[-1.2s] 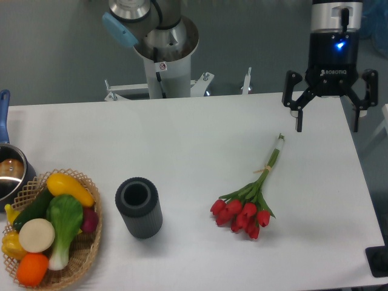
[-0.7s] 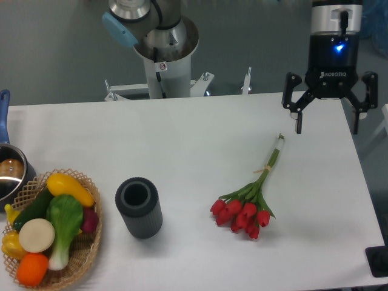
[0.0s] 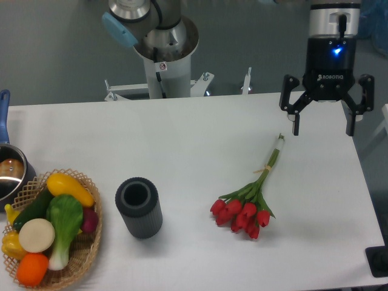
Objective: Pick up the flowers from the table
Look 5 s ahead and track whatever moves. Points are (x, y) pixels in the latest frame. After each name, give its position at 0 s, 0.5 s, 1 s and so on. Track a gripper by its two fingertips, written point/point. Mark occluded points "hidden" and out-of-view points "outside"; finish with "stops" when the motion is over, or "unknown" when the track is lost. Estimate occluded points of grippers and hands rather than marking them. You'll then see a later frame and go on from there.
gripper: (347, 134)/(297, 134) (344, 137)/(295, 136) (345, 137)/(298, 135) (333, 139)/(290, 135) (306, 131)/(271, 121) (294, 146)/(262, 133) (299, 166)/(267, 155) (285, 181)/(255, 168) (275, 182)/(248, 166) stops

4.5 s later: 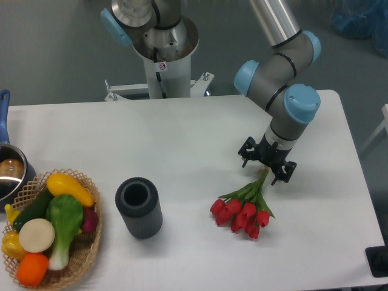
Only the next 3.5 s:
bunch of red tulips: (250, 198) (250, 198) (250, 198) (250, 198) (255, 202) (258, 209) (252, 212) (258, 205)
gripper: (272, 181)/(245, 165) (274, 183)/(247, 167) (270, 183)/(251, 172) (263, 181)/(257, 178) (265, 182)/(263, 180) (271, 190)/(268, 188) (260, 196)/(257, 195) (263, 192)/(260, 190)

